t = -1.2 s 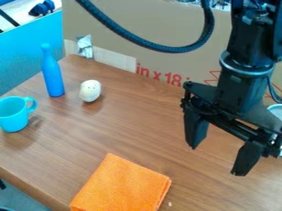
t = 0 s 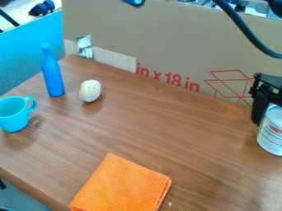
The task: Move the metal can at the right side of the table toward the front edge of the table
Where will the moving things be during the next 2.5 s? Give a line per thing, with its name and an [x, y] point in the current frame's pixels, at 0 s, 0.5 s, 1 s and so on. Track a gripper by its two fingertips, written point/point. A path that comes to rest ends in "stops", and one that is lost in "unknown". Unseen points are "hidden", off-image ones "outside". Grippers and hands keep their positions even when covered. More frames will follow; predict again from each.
metal can with white and green label: [277, 130] [277, 130] [277, 130] [275, 130] [262, 145] [256, 153]
black robot gripper: [257, 125]/[280, 146] [270, 120]/[280, 140] [279, 120]/[280, 140] [274, 123]/[280, 143] [263, 143]/[280, 166] [262, 165]/[280, 191]

